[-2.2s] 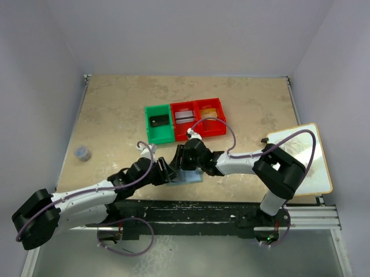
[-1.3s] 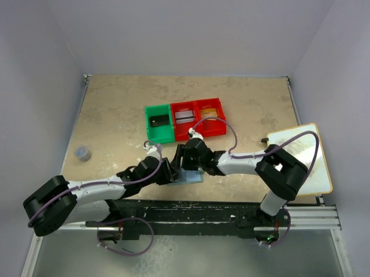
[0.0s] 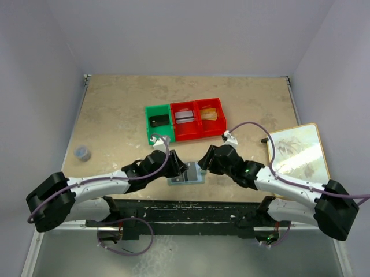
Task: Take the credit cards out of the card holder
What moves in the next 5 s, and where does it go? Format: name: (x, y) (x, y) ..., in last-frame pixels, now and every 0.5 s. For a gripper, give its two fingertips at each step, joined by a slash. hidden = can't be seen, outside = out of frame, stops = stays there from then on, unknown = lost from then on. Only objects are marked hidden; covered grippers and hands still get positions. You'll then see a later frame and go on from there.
light blue card holder: (186, 174) (186, 174) (186, 174) (186, 174) (187, 170) (193, 169) (194, 170) (195, 172) stops
black credit card: (192, 172) (192, 172) (192, 172) (192, 172) (191, 166) (193, 163) (192, 164) (191, 167) stops
dark grey credit card: (177, 173) (177, 173) (177, 173) (177, 173) (180, 175) (191, 175) (195, 176) (198, 178) stops
robot's left gripper: (183, 168)/(188, 168) (168, 163)/(178, 161) (163, 158)/(172, 157) (172, 159)/(181, 160) (173, 164)/(182, 164) (181, 176)/(188, 177) (198, 187)/(205, 189) (188, 179)/(197, 181) (177, 166)/(185, 167) (181, 166)/(188, 167) (182, 168)/(188, 169)
robot's right gripper: (199, 163)/(207, 165) (192, 167)/(200, 169) (183, 175)/(190, 176) (181, 186)/(191, 187) (188, 174)/(197, 178) (194, 162)/(204, 167) (188, 160)/(198, 161) (195, 156)/(204, 157) (199, 168)/(203, 170) (194, 171)/(197, 174) (191, 171)/(194, 173)

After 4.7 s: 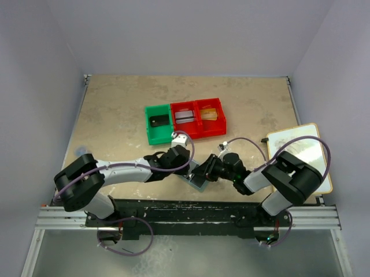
black credit card: (190, 169) (191, 169) (191, 169) (193, 171) (194, 172) (195, 173) stops

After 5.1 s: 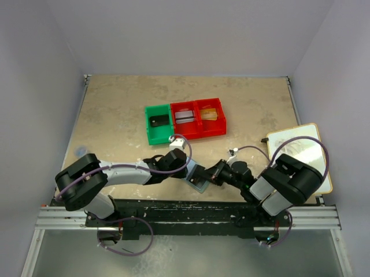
black credit card: (197, 175) (202, 175) (206, 172) (203, 173) (199, 175) (199, 174) (198, 174) (200, 171) (201, 156) (189, 134) (164, 120)
robot's left gripper: (184, 171)/(187, 171) (183, 170)/(186, 170) (181, 165)/(186, 165) (184, 166)/(190, 166) (190, 171)/(195, 172) (190, 173)/(194, 174) (190, 173)/(194, 174) (186, 168)/(191, 169) (151, 152)/(166, 150) (116, 138)/(134, 133) (98, 141)/(117, 133)
robot's right gripper: (198, 173)/(198, 173) (206, 172)/(206, 172) (210, 172)/(210, 172) (205, 174)/(205, 174) (202, 172)/(202, 172) (201, 171)/(201, 172) (200, 171)/(200, 171) (202, 168)/(202, 168) (204, 154)/(204, 154) (191, 135)/(191, 135) (165, 119)/(165, 119)

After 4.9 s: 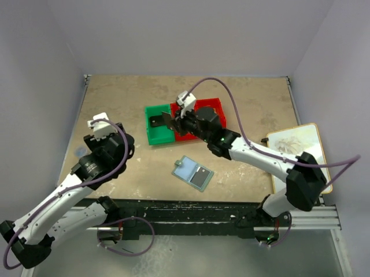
light blue card holder: (193, 174) (193, 174) (193, 174) (193, 174) (193, 174) (193, 174) (193, 174) (193, 174) (188, 176) stops
black credit card: (168, 121) hidden hidden hidden hidden (159, 121) stops
dark grey credit card: (200, 177) (200, 177) (200, 177) (200, 177) (200, 177) (200, 177) (200, 177) (199, 178) (187, 182) (179, 181) (180, 179)
robot's left gripper: (101, 141)/(119, 134) (94, 143)/(113, 134) (95, 143)/(114, 134) (96, 142)/(115, 134) (99, 142)/(118, 134) (101, 142)/(119, 134) (149, 166)/(162, 164) (173, 182)/(185, 179) (176, 175)/(188, 171) (181, 164)/(194, 162) (166, 154)/(180, 151)
robot's right gripper: (170, 120)/(170, 120) (158, 124)/(158, 124) (158, 116)/(158, 116) (159, 116)/(159, 116) (158, 122)/(159, 117) (168, 121)/(175, 115) (192, 163)/(203, 160) (197, 169)/(209, 166) (193, 184)/(201, 183) (179, 190)/(186, 190) (188, 177)/(194, 177)

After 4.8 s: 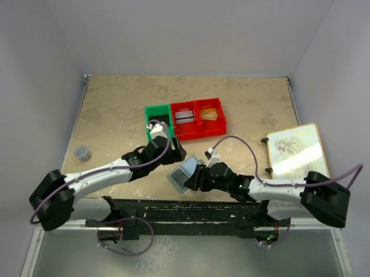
light blue card holder: (186, 174) (187, 174) (187, 175) (188, 175) (190, 177) (192, 178) (193, 178) (193, 178) stops
dark grey credit card: (180, 179) (181, 179) (182, 179) (183, 179) (183, 179) (183, 179) (184, 180) (185, 179) (187, 179) (190, 178) (192, 179)
robot's left gripper: (171, 155)/(185, 152) (160, 175)/(171, 172) (167, 178)/(177, 175) (171, 179)/(176, 178) (175, 177)/(177, 177) (176, 175)/(177, 175) (176, 177)/(178, 177) (179, 180)/(181, 180) (180, 179)/(181, 179) stops
robot's right gripper: (185, 183)/(192, 183) (186, 170)/(190, 170) (183, 175)/(186, 174) (184, 176)/(186, 175) (189, 180)/(190, 180) (188, 181)/(190, 181) (191, 179)/(193, 180) (190, 179)/(192, 179) (191, 180)/(191, 180) (195, 179)/(195, 179) (198, 182)/(198, 182)

